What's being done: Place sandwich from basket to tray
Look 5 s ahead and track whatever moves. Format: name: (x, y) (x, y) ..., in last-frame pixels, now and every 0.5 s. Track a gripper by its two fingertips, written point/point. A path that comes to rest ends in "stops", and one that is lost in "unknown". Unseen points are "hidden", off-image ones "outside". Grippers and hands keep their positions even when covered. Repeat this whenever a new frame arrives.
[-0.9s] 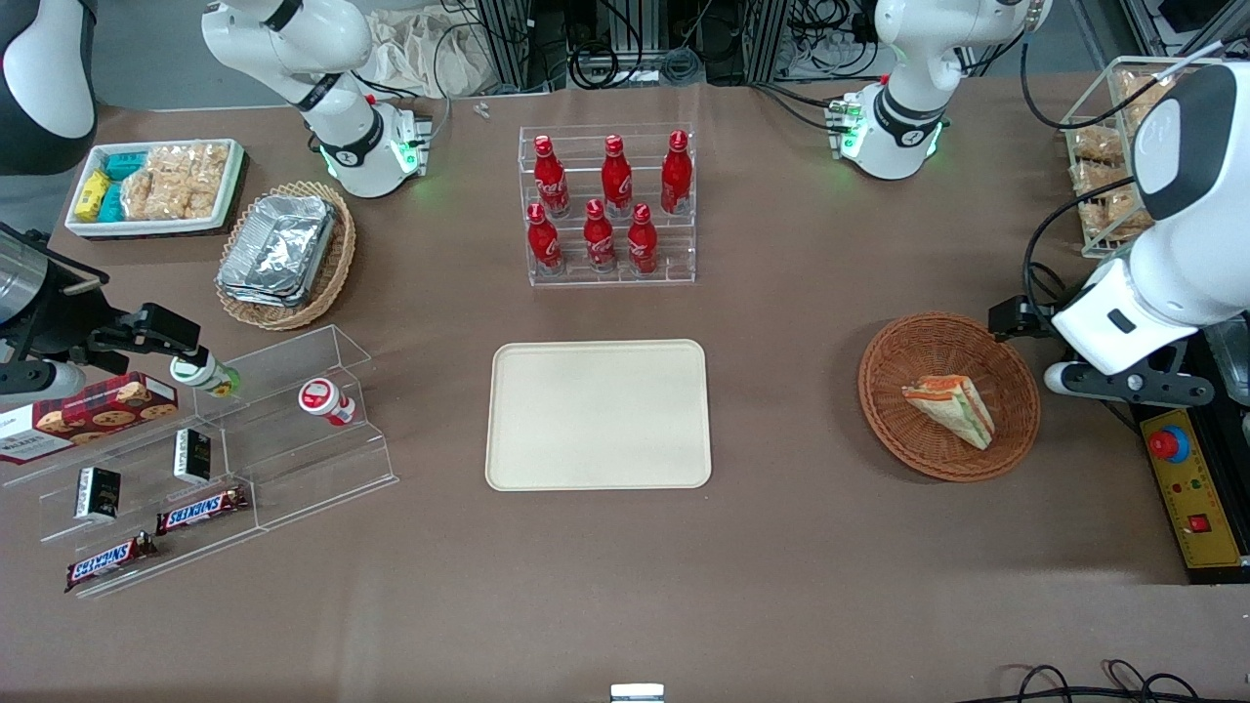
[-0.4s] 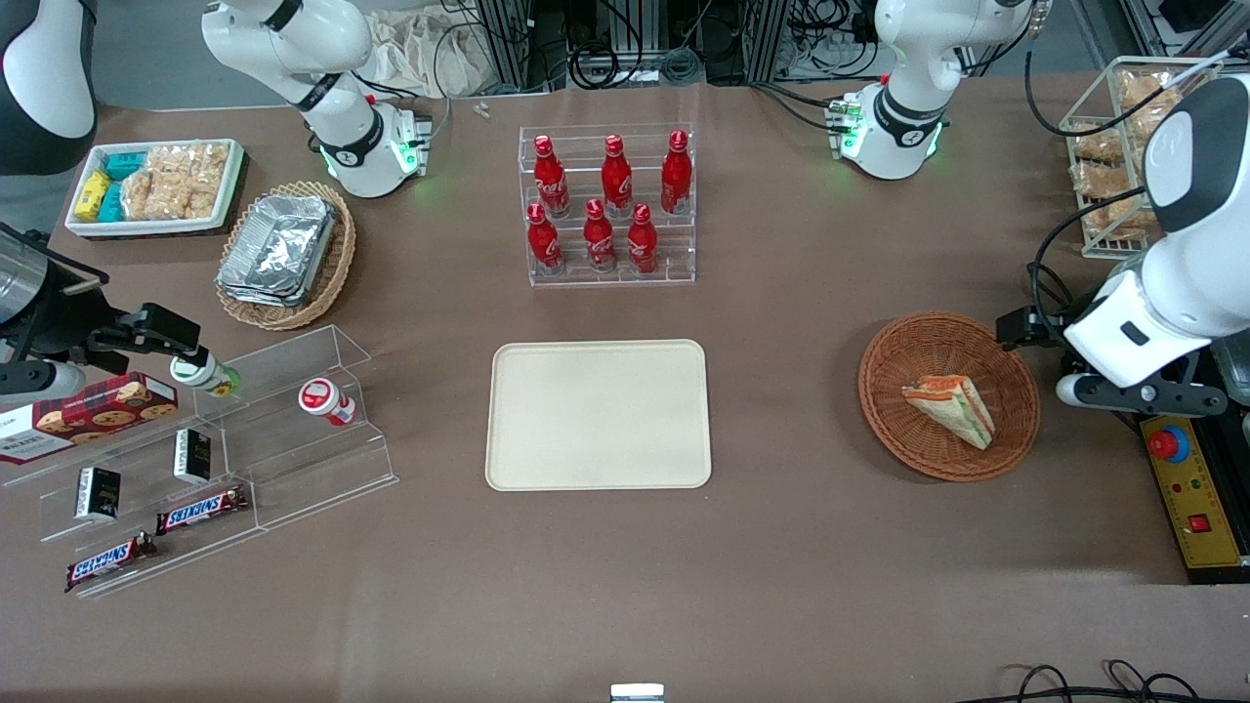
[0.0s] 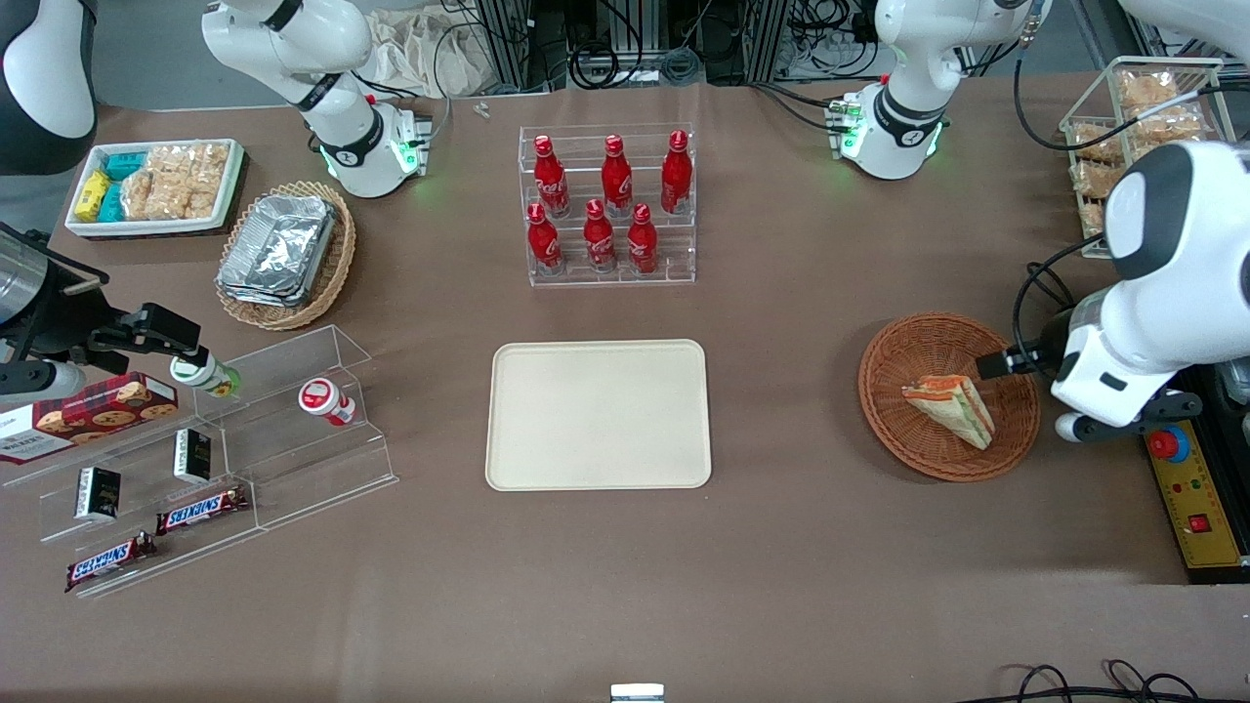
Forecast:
wrapped triangular sandwich: (953, 408) (953, 408) (953, 408) (953, 408) (955, 417) (983, 406) (989, 374) (890, 370) (707, 411) (685, 419) (678, 418)
gripper: (986, 371)/(1054, 355) (957, 412)/(998, 372) (953, 417)/(982, 375) (945, 419)/(969, 376) (944, 415)/(954, 393) (970, 427)/(976, 410) (1022, 358)/(1030, 347) (883, 340)/(895, 337) (700, 392)/(710, 392) (681, 406)/(690, 406) (667, 402)/(684, 400)

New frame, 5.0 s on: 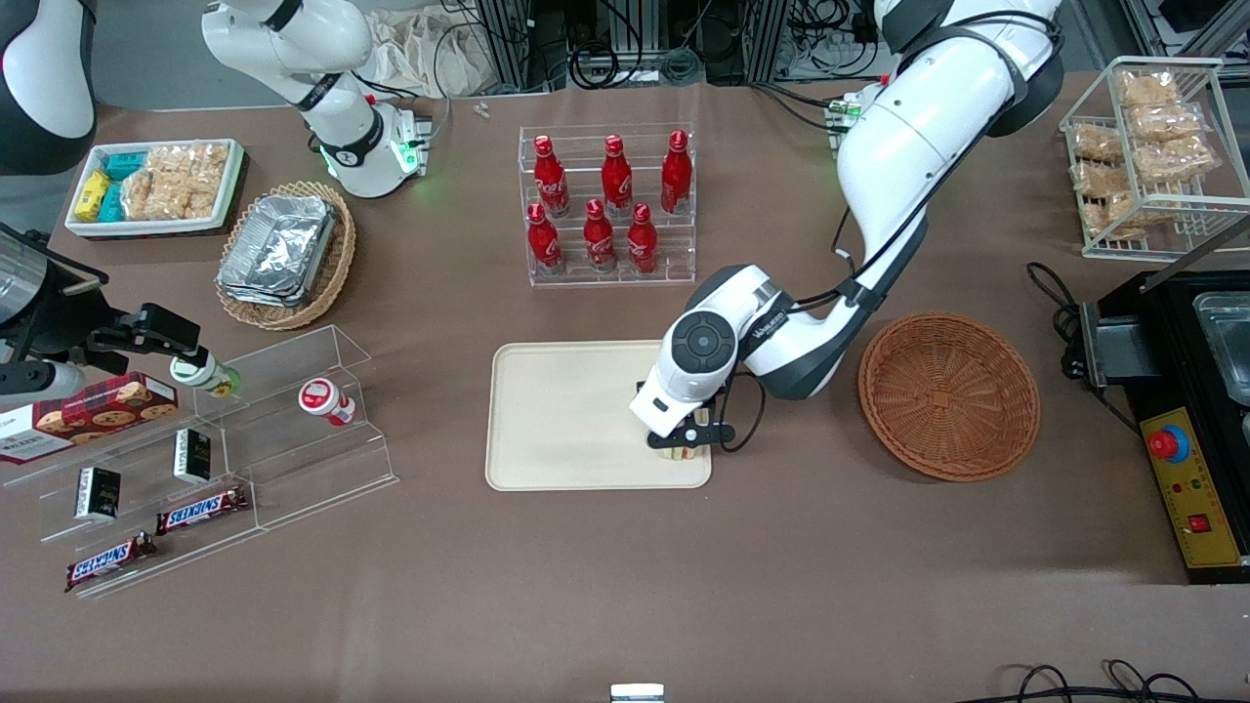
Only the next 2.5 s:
gripper: (666, 402)/(686, 400) (653, 406)/(704, 400) (651, 421)/(704, 408) (732, 418)/(793, 394) (878, 387)/(948, 372) (978, 338)/(1052, 338)

